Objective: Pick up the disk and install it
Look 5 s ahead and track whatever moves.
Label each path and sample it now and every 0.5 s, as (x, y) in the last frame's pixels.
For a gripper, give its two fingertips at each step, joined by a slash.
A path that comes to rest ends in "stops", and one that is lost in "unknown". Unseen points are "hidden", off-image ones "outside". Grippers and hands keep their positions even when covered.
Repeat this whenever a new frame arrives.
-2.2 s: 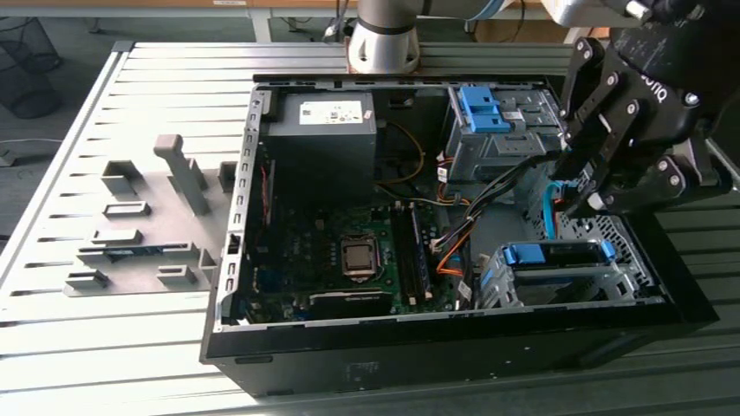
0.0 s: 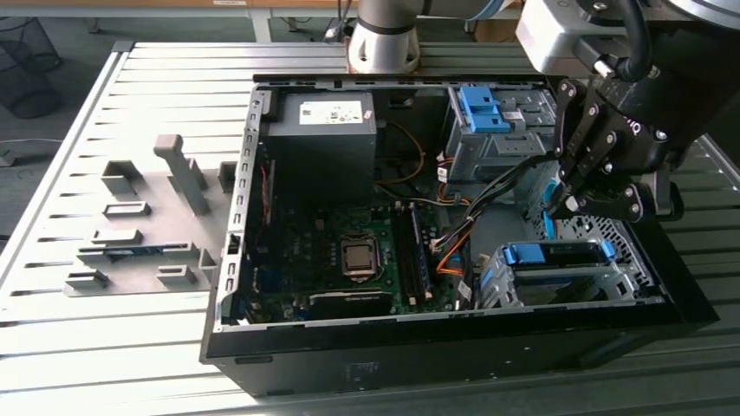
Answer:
gripper: (562, 208)/(563, 209) (562, 208)/(563, 209) (562, 208)/(562, 209) (566, 208)/(566, 209) (585, 208)/(585, 208) (601, 206)/(601, 207) (606, 205)/(606, 205) (605, 200)/(605, 200) (600, 200)/(600, 201) (597, 203)/(598, 203) (595, 201)/(598, 207)

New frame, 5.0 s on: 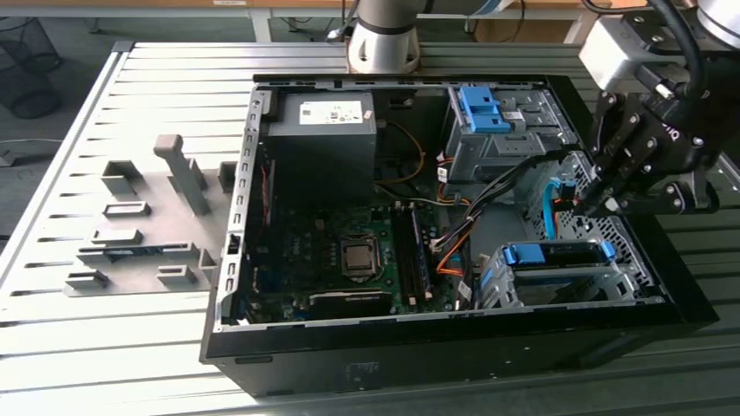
gripper: (595, 201)/(598, 207) (590, 198)/(595, 210) (586, 195)/(594, 210) (583, 194)/(592, 211) (580, 196)/(588, 213) (578, 196)/(584, 210) (579, 200)/(581, 205) (579, 202)/(581, 207) (581, 210)/(584, 215) (585, 214)/(588, 219) (584, 217)/(587, 222)

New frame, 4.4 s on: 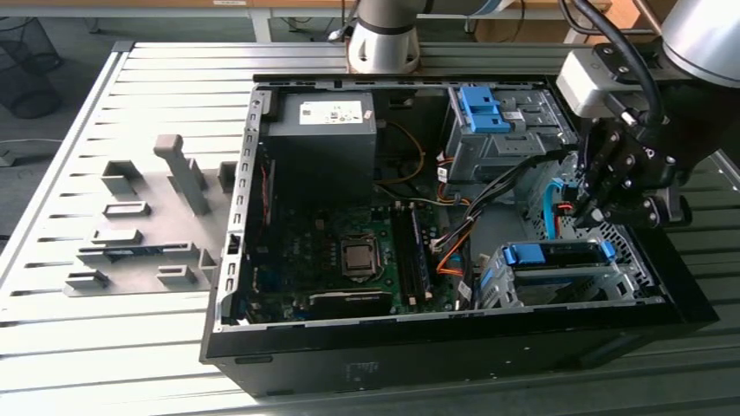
gripper: (585, 214)/(588, 219) (584, 216)/(587, 221) (583, 219)/(586, 224) (584, 223)/(587, 228) (583, 228)/(586, 233) (581, 230)/(583, 236) stops

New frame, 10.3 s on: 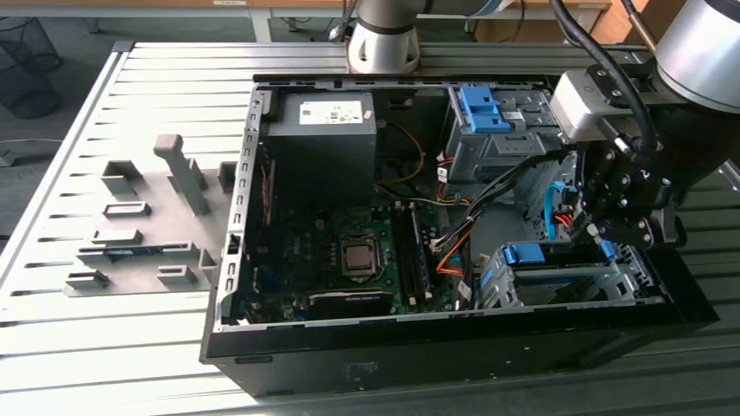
gripper: (582, 230)/(585, 234) (583, 232)/(583, 232) (583, 232)/(584, 232) (583, 232)/(584, 232) (583, 232)/(584, 232) (574, 233)/(574, 234) (562, 234)/(562, 235) (558, 235)/(558, 235) (565, 226)/(565, 226) (574, 213)/(575, 213) (575, 201)/(575, 202)

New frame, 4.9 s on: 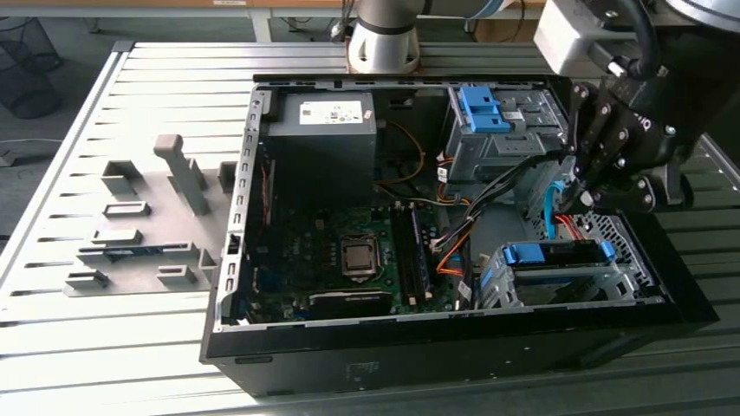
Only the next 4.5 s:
gripper: (576, 203)/(576, 204) (572, 194)/(572, 194) (570, 186)/(570, 186) (568, 182)/(570, 186) (566, 177)/(571, 188) (565, 179)/(571, 190) (565, 183)/(570, 194) (565, 188)/(570, 199) (567, 195)/(571, 202) (568, 198)/(570, 203)

